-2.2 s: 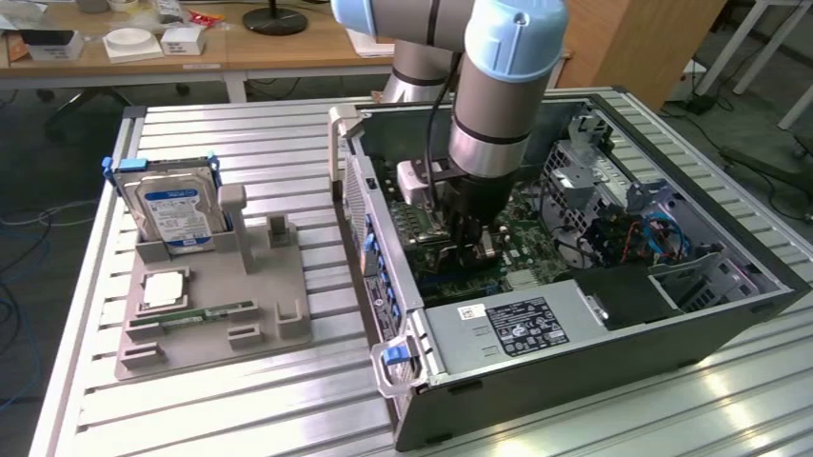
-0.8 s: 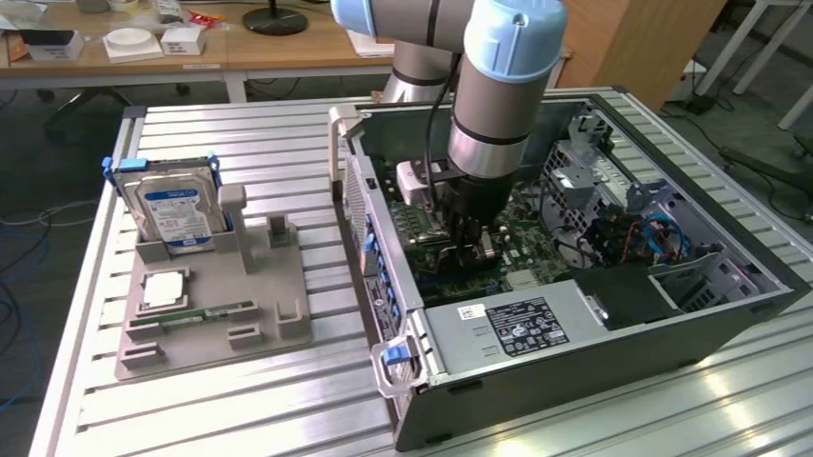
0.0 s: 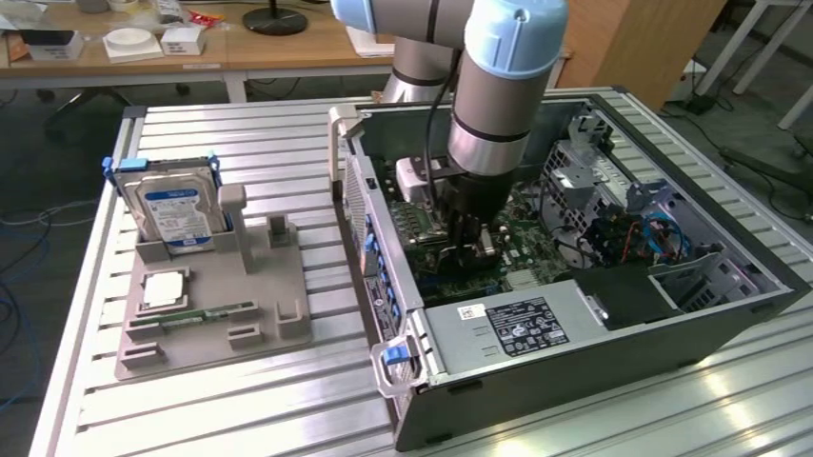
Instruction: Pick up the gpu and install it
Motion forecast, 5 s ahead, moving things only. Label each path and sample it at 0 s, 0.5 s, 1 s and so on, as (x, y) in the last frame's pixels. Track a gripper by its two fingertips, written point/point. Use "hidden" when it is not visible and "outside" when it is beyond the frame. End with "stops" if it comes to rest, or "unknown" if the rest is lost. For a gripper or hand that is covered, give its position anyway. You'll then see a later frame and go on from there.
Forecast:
gripper: (453, 257)/(460, 271) (456, 250)/(462, 264) (458, 243)/(465, 258) (461, 237)/(467, 251) (463, 242)/(465, 245) stops

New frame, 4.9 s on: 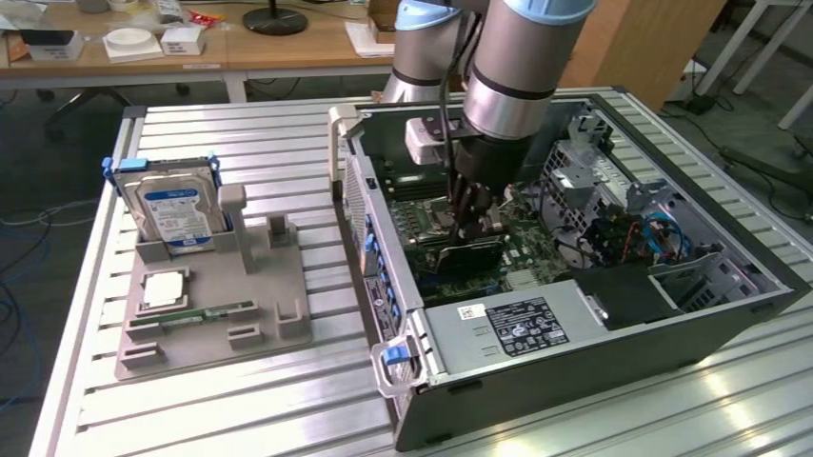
gripper: (458, 244)/(458, 244) (466, 243)/(466, 243) (474, 242)/(474, 242) stops

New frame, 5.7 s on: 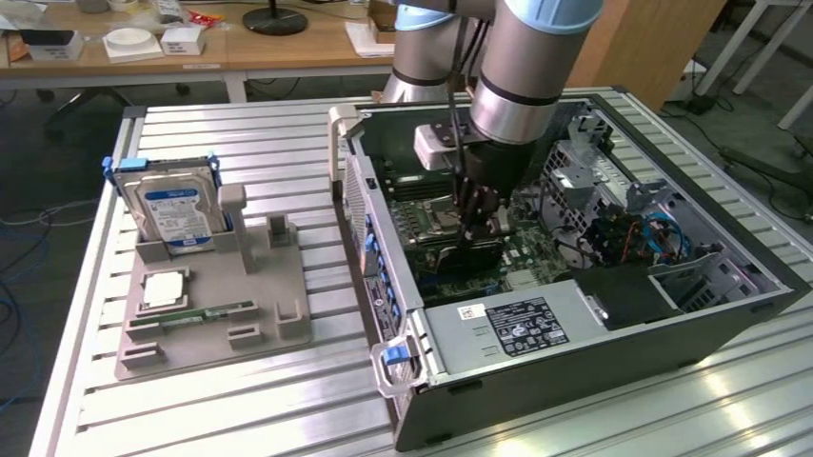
gripper: (462, 246)/(462, 246) (452, 248)/(452, 248) (450, 247)/(450, 247) (450, 246)/(450, 246) (452, 239)/(452, 239) (446, 241)/(446, 241) (438, 243)/(438, 243) stops

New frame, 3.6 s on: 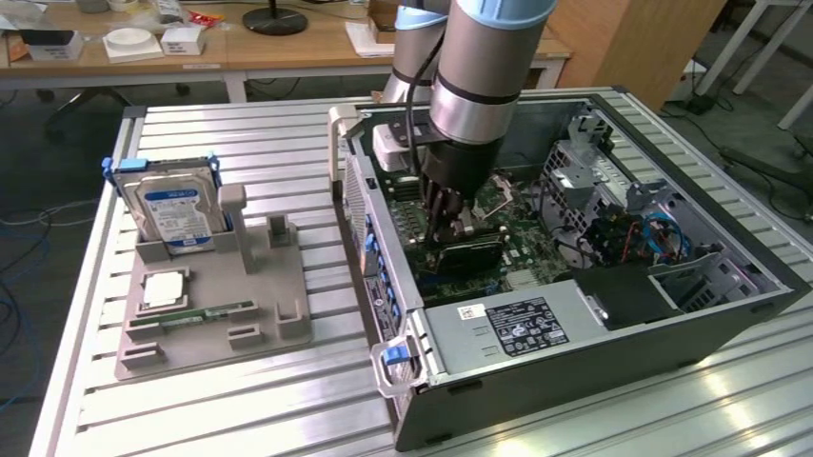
gripper: (433, 248)/(433, 248) (433, 249)/(433, 249) (433, 247)/(433, 247) (434, 242)/(434, 243) (434, 240)/(434, 240) (433, 239)/(433, 239) (428, 240)/(428, 240) (417, 242)/(417, 242) (407, 243)/(407, 243) (402, 234)/(402, 234) (395, 233)/(395, 233)

